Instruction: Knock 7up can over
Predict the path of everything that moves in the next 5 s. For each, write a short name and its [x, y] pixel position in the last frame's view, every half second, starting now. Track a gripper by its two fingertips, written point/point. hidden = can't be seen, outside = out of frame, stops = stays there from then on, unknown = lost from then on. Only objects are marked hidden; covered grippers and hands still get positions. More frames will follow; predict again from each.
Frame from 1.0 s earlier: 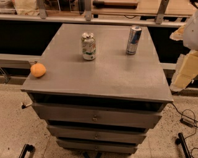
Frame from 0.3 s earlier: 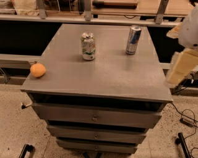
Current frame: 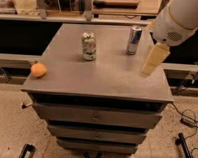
robot gripper with tan fingers: [142, 75]/[147, 27] [134, 72]/[140, 24] [130, 69]/[138, 23] [116, 60]/[128, 18] [101, 51]/[116, 15] [92, 50]/[108, 20] [87, 51]/[106, 24] [84, 52]/[104, 27] [83, 53]/[103, 30] [83, 56]/[103, 33] [81, 58]/[100, 35]

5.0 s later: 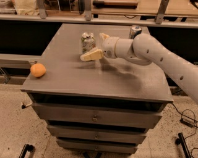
white and green 7up can: [89, 46] [89, 46] [89, 46] [88, 48] [90, 48] [105, 41] [116, 37] [109, 47] [110, 55] [107, 60] [105, 62]
robot gripper with tan fingers: [81, 58]/[100, 35] [80, 53]/[91, 38] [81, 51]/[89, 41] [81, 54]/[87, 43] [83, 55]/[88, 43] [99, 51]/[103, 37] [110, 48]/[114, 35] [105, 57]/[108, 43] [107, 65]/[109, 51] [105, 71]/[107, 57] [104, 73]/[106, 59]

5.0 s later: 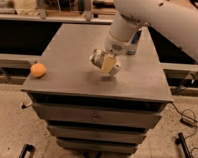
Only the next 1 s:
white and green 7up can: [105, 62] [103, 63] [98, 67]
robot gripper with tan fingers: [104, 73]/[106, 59] [104, 76]/[107, 56] [105, 81]/[109, 52]

